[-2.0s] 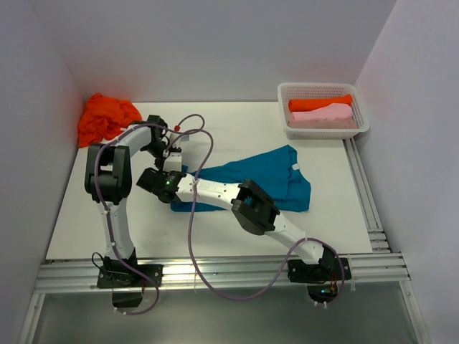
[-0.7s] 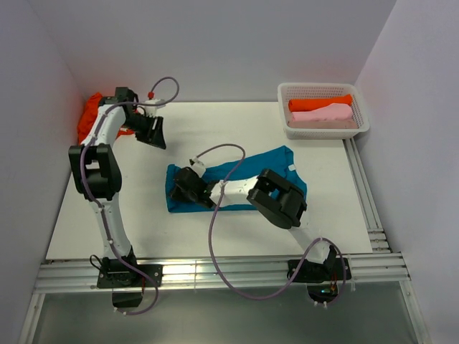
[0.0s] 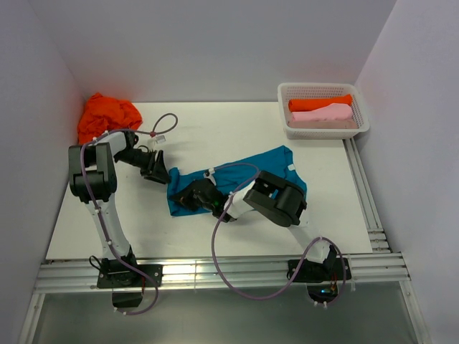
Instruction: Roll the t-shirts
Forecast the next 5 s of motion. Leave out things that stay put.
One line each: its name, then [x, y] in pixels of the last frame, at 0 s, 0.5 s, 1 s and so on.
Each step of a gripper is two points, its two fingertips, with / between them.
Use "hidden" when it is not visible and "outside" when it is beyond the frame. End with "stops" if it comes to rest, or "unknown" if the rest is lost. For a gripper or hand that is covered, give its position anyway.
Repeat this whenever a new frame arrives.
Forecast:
robot's left gripper: [166, 182]/[171, 181] [169, 178]/[173, 177] [172, 174]/[176, 173] [171, 171]/[171, 171] [170, 171]/[170, 171] [171, 172]/[171, 172] [175, 171]/[175, 171] [175, 171]/[175, 171] [174, 170]/[176, 171] [174, 157]/[180, 161] [149, 146]/[156, 147]
robot's right gripper: [170, 199]/[171, 199] [171, 199]/[171, 199] [172, 200]/[173, 200] [174, 198]/[174, 198] [170, 194]/[176, 198] [170, 187]/[178, 190] [166, 181]/[175, 183] [164, 185]/[172, 186] [169, 190]/[177, 191] [172, 192]/[174, 192] [169, 191]/[170, 191]

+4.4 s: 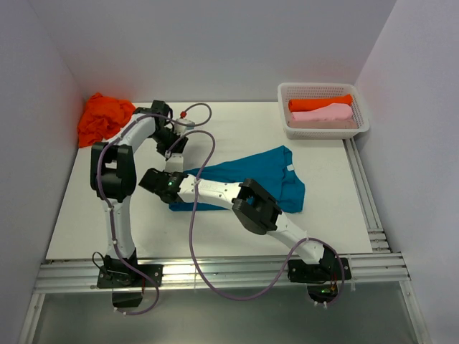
robot's left gripper: [174, 161]/[180, 165] [151, 142]/[158, 144] [162, 175]/[167, 175] [171, 175]/[175, 176] [175, 174]/[176, 174] [176, 174]/[176, 174] [176, 173]/[176, 174] [176, 172]/[177, 173] [174, 157]/[180, 159] [167, 152]/[173, 153] [160, 172]/[165, 173]
robot's right gripper: [171, 192]/[174, 192] [169, 191]/[170, 191] [171, 193]/[171, 194] [171, 195]/[171, 195] [171, 194]/[174, 196] [175, 192]/[184, 195] [164, 183]/[173, 185] [169, 190]/[178, 191] [170, 192]/[179, 193] [169, 193]/[170, 194] [168, 192]/[169, 192]

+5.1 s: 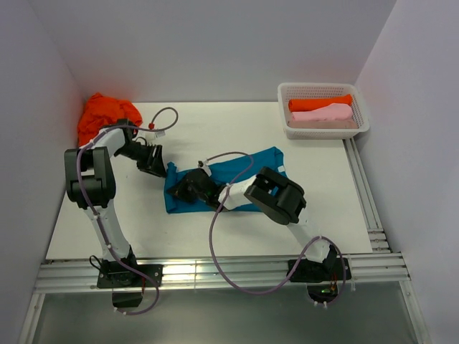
robot's left gripper: [162, 175]/[167, 176] [170, 180]/[171, 180] [173, 179]/[173, 179] [172, 179]/[173, 179] [172, 178]/[173, 178] [172, 178]/[172, 178] [166, 166]/[172, 167] [158, 172]/[163, 172] [172, 184]/[175, 184] [174, 182]/[175, 181] [174, 179]/[175, 179]
robot's right gripper: [168, 192]/[169, 193] [167, 192]/[171, 195] [167, 185]/[177, 188] [160, 185]/[169, 186] [163, 192]/[173, 193] [166, 197]/[174, 197] [170, 200]/[171, 200] [171, 199]/[171, 200] [170, 201]/[171, 202] [175, 202]/[180, 205] [177, 205]/[180, 206]

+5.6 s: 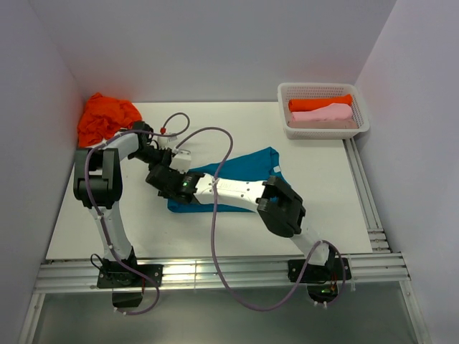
teal t-shirt: [233, 185] [234, 185] [235, 185] [235, 185] [235, 185] [235, 185] [235, 185] [231, 184] [225, 183] stops
robot's left gripper: [174, 179]/[175, 179] [174, 179]/[175, 179] [174, 179]/[176, 179] [174, 179]/[176, 179] [174, 179]/[176, 179] [172, 176]/[178, 177] [166, 152]/[173, 154] [156, 156]/[163, 157] [161, 178]/[167, 178] [168, 178]/[171, 177] [168, 178]/[171, 177]
robot's right gripper: [165, 188]/[172, 189] [167, 191]/[174, 192] [170, 191]/[178, 191] [165, 184]/[173, 184] [166, 188]/[174, 188] [170, 190]/[178, 191] [174, 193]/[180, 193] [172, 188]/[173, 189] [165, 191]/[166, 191] [165, 192]/[172, 196] [171, 204]/[171, 204]

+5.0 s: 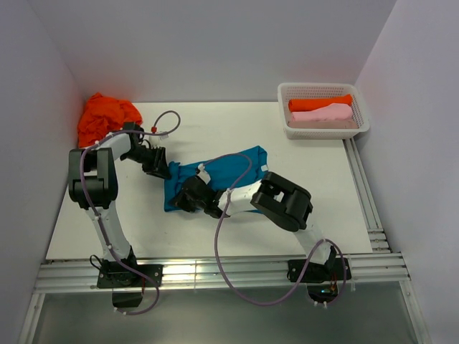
robot's left gripper: [168, 178]/[171, 177] [170, 177]/[173, 177] [169, 176]/[173, 176] [169, 176]/[173, 176] [168, 176]/[173, 176] [161, 153]/[168, 154] [154, 152]/[161, 152] [155, 160]/[162, 160] [153, 168]/[159, 169] [162, 178]/[168, 178] [165, 175]/[171, 176]
robot's right gripper: [171, 204]/[171, 204] [168, 204]/[178, 208] [154, 177]/[166, 179] [164, 183]/[174, 184] [165, 186]/[175, 187] [166, 186]/[177, 187] [171, 188]/[178, 188] [174, 189]/[176, 189] [167, 188]/[169, 189] [170, 189]/[174, 191] [175, 187]/[182, 190]

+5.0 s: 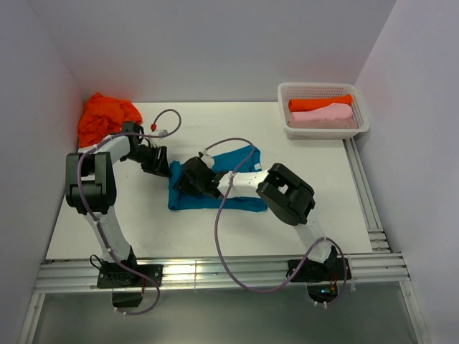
robot's left gripper: [165, 175]/[171, 176] [169, 174]/[176, 175] [171, 171]/[178, 173] [171, 171]/[178, 172] [170, 170]/[178, 172] [164, 151]/[173, 153] [148, 142]/[157, 143] [152, 163]/[162, 165] [160, 173]/[168, 175] stops
robot's right gripper: [175, 187]/[183, 190] [183, 187]/[188, 189] [182, 185]/[190, 187] [166, 176]/[175, 177] [174, 186]/[183, 187] [176, 189]/[186, 189] [171, 192]/[174, 192] [165, 195]/[168, 195] [166, 194]/[172, 197] [162, 185]/[171, 187] [158, 182]/[168, 183]

